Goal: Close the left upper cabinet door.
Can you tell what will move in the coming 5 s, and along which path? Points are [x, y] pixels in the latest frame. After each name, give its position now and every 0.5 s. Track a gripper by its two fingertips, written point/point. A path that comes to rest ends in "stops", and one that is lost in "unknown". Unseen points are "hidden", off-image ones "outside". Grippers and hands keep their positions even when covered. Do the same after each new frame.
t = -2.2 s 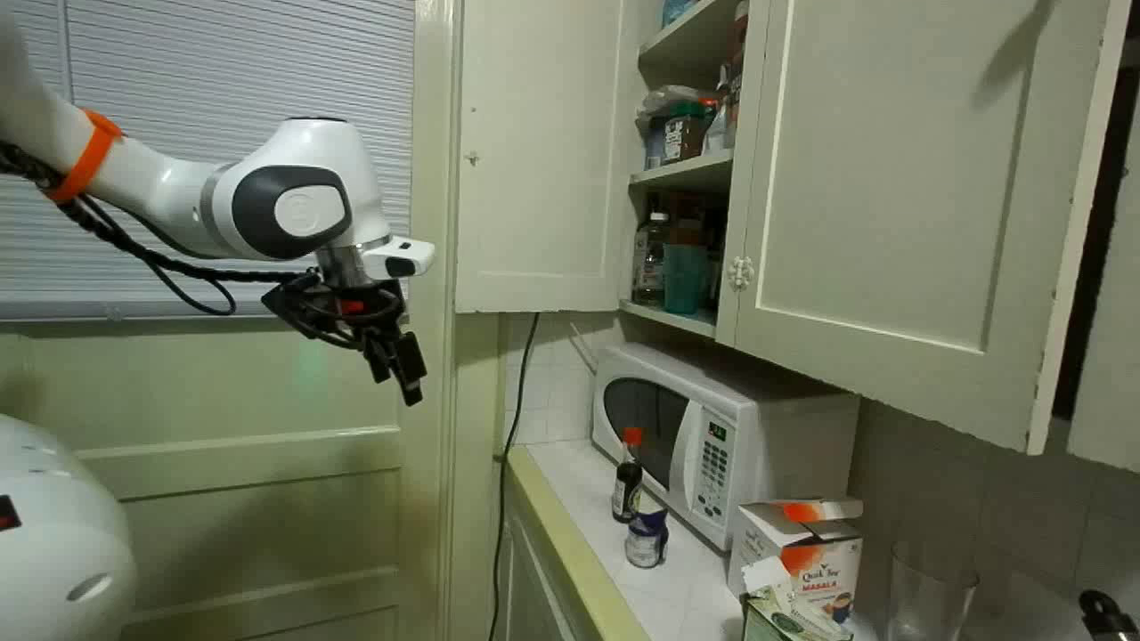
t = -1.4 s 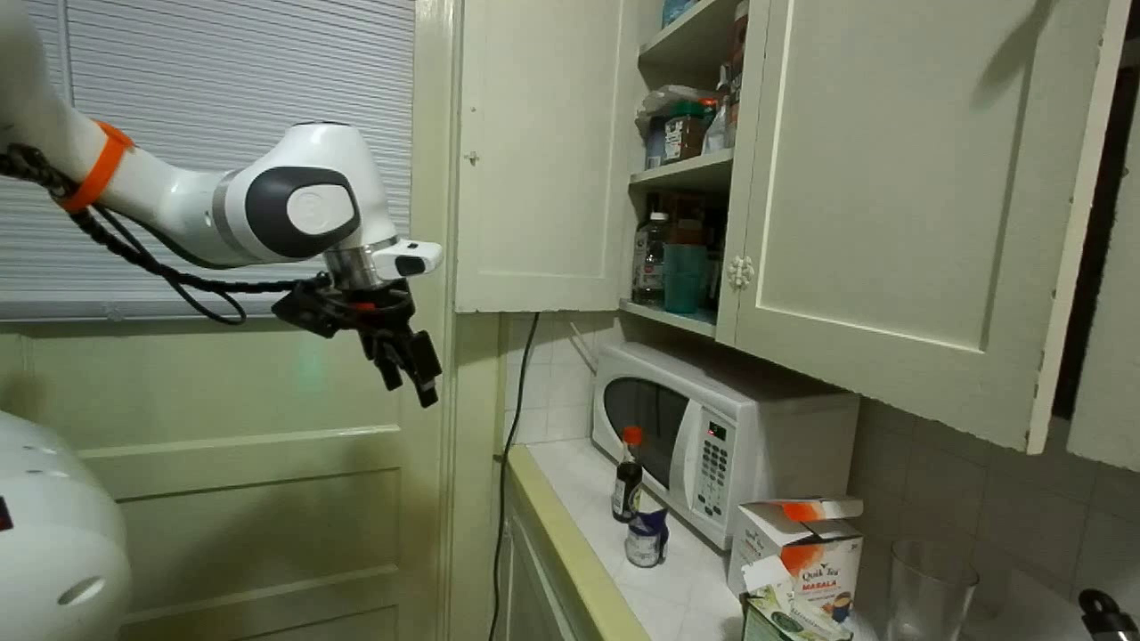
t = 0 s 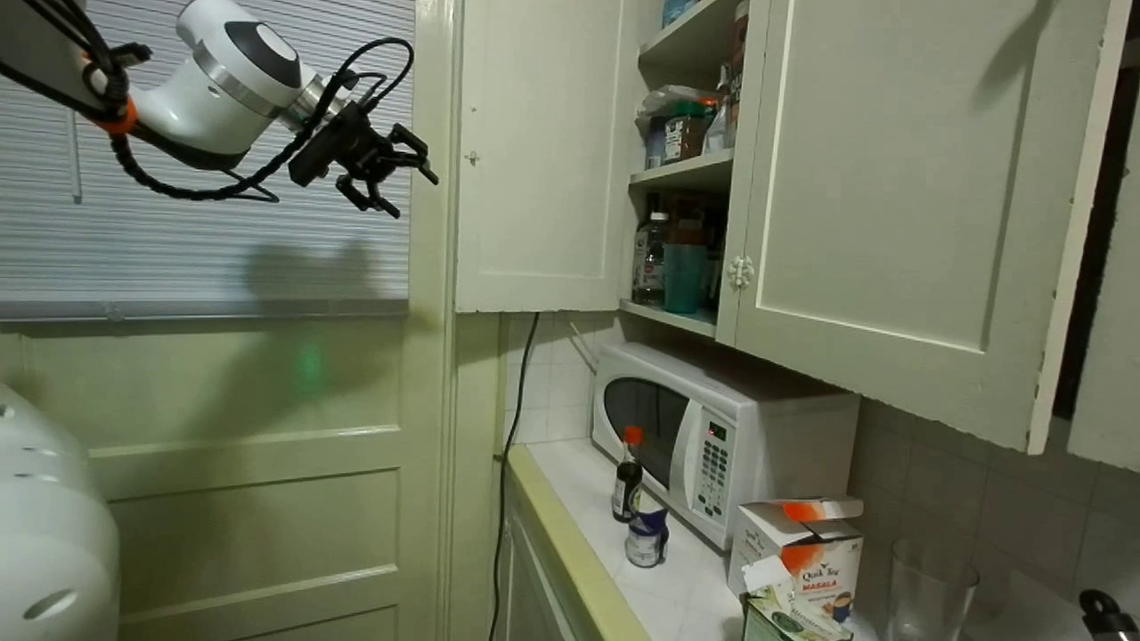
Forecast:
cream cabinet door with green glass knob: [543, 155] [543, 155] [543, 155] [543, 155] [543, 155] [549, 155] [557, 155] [570, 157] stops
gripper: [438, 182]/[403, 214] [441, 171]/[413, 203] [437, 158]/[430, 170] [445, 145]/[445, 145] [460, 154]/[460, 154] [473, 146]/[473, 147] [488, 136]/[488, 137] [500, 121]/[500, 121] [480, 112]/[480, 113] [457, 121]/[456, 122] [468, 123]/[468, 123]

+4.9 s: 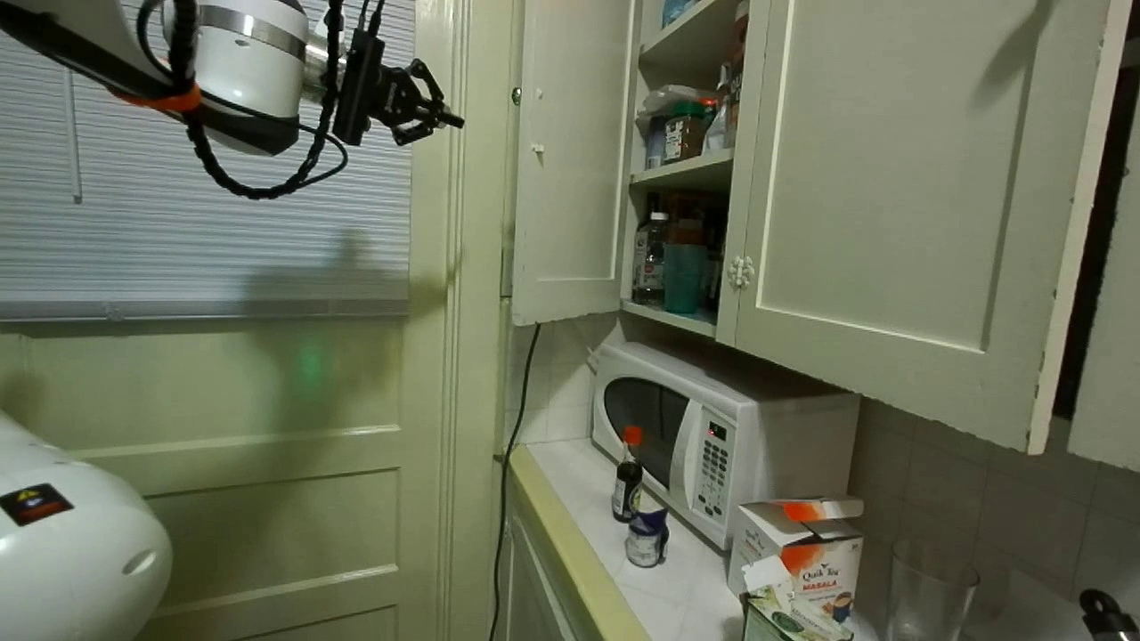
cream cabinet door with green glass knob: [575, 157] [575, 157] [584, 158] [604, 160] [628, 160] [651, 160] [669, 162] [675, 162] stops
gripper: [463, 122]/[463, 122] [506, 132]/[505, 132] [539, 139]/[539, 139] [578, 137]/[578, 137] [622, 137]/[622, 137] [666, 150]/[666, 150] [699, 154]/[698, 155] [710, 160]/[710, 160] [714, 157]/[713, 158] stops

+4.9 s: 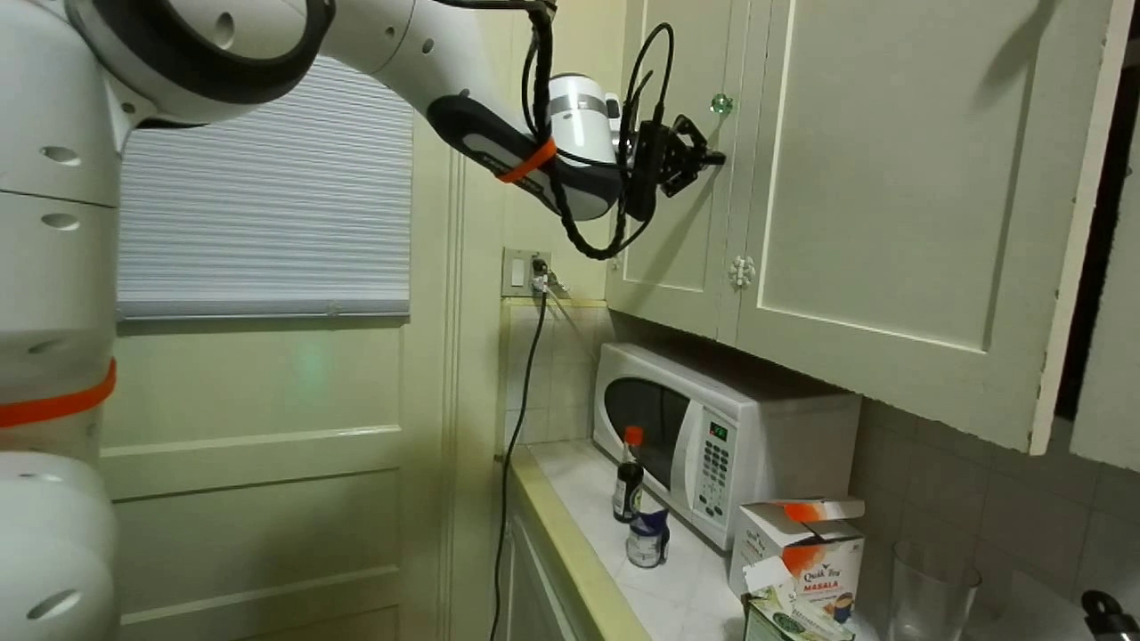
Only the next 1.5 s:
gripper: [720, 156]/[719, 157] [708, 170]/[708, 171] [643, 186]/[628, 205] [552, 151]/[503, 180]

